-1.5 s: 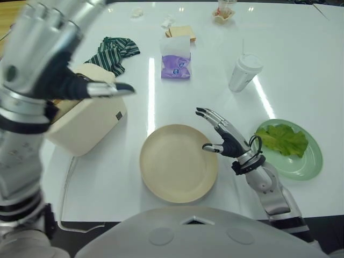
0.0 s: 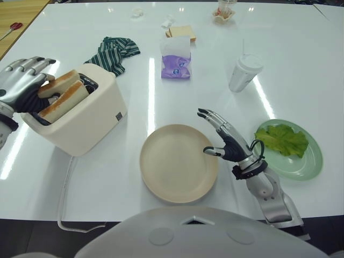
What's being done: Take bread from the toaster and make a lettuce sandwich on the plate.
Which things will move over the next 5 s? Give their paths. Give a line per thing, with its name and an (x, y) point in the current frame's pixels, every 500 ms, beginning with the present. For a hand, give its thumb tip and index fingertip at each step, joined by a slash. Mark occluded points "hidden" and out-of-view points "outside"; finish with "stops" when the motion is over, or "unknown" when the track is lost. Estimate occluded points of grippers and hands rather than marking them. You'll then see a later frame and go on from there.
white bread slice: (62, 97) (37, 59) (112, 97) (175, 147) (180, 161) (182, 166) stops
green lettuce leaf: (282, 140) (282, 140) (282, 140) (282, 140) (282, 140) (282, 140) (282, 140) (289, 144) (281, 141) (274, 139) (269, 138)
light green plate: (289, 149) (289, 149) (289, 149) (289, 149) (289, 149) (289, 149) (289, 149) (295, 151) (288, 151) (281, 150) (277, 150)
left robot hand: (59, 96)/(55, 78) (36, 57)/(21, 37) (110, 90)/(102, 71) (174, 140)/(174, 117) (181, 155)/(183, 124) (189, 156)/(196, 113) (163, 116)/(162, 55) (72, 116)/(54, 81) (75, 112)/(56, 78) (79, 108)/(58, 75) (80, 105)/(65, 82)
right robot hand: (203, 150)/(197, 113) (206, 148)/(201, 111) (230, 138)/(233, 99) (255, 138)/(262, 101) (273, 147)/(282, 111) (294, 146)/(298, 127) (291, 148)/(292, 132) (300, 153)/(298, 141) (296, 148)/(294, 136) (291, 142)/(289, 131) (288, 140)/(286, 129)

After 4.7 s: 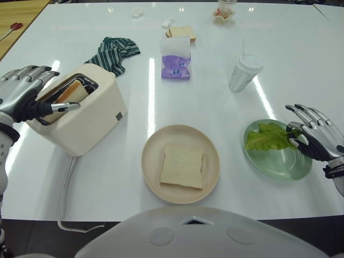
white bread slice: (69, 108) (72, 108) (74, 99) (60, 75) (65, 71) (66, 63) (86, 56) (167, 144) (187, 160) (188, 156) (187, 157)
green lettuce leaf: (271, 138) (267, 139) (263, 136) (218, 142) (191, 161) (183, 166) (185, 163) stops
left robot hand: (80, 106)/(59, 74) (77, 102)/(69, 88) (78, 91)/(70, 80) (60, 64)/(47, 52) (66, 60)/(53, 47) (68, 51)/(55, 36) (87, 42)/(76, 24) (173, 121)/(171, 109) (195, 138)/(195, 130) (196, 138)/(197, 130) (195, 141)/(195, 133)
right robot hand: (289, 140)/(288, 128) (286, 140)/(285, 130) (283, 138)/(282, 126) (242, 140)/(239, 128) (210, 156)/(206, 146) (196, 167)/(191, 143) (204, 161)/(202, 117) (210, 195)/(193, 134) (208, 207)/(186, 152) (207, 207)/(184, 159) (205, 207)/(182, 163)

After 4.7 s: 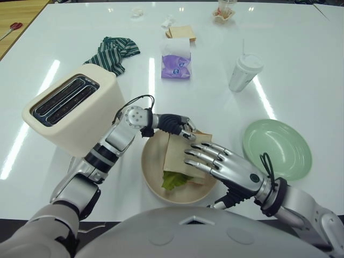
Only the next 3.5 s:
white bread slice: (185, 163) (184, 163) (183, 163) (181, 163) (181, 163) (181, 155) (180, 118) (180, 92)
white bread slice: (188, 155) (187, 159) (184, 159) (181, 159) (179, 159) (179, 151) (178, 113) (178, 88)
green lettuce leaf: (185, 163) (184, 164) (183, 166) (181, 168) (180, 168) (180, 161) (180, 123) (181, 98)
beige plate: (181, 164) (181, 164) (179, 163) (177, 162) (176, 161) (176, 153) (175, 117) (175, 92)
left robot hand: (195, 139)/(196, 131) (195, 142)/(194, 134) (176, 134)/(176, 126) (157, 125)/(157, 119) (126, 208)/(129, 205) (142, 199)/(146, 195) (158, 153)/(159, 149) (174, 130)/(174, 108)
right robot hand: (206, 207)/(184, 161) (205, 207)/(181, 164) (207, 188)/(191, 159) (209, 169)/(200, 155) (213, 202)/(211, 207) (204, 192)/(206, 200) (193, 151)/(195, 158) (193, 136)/(193, 133)

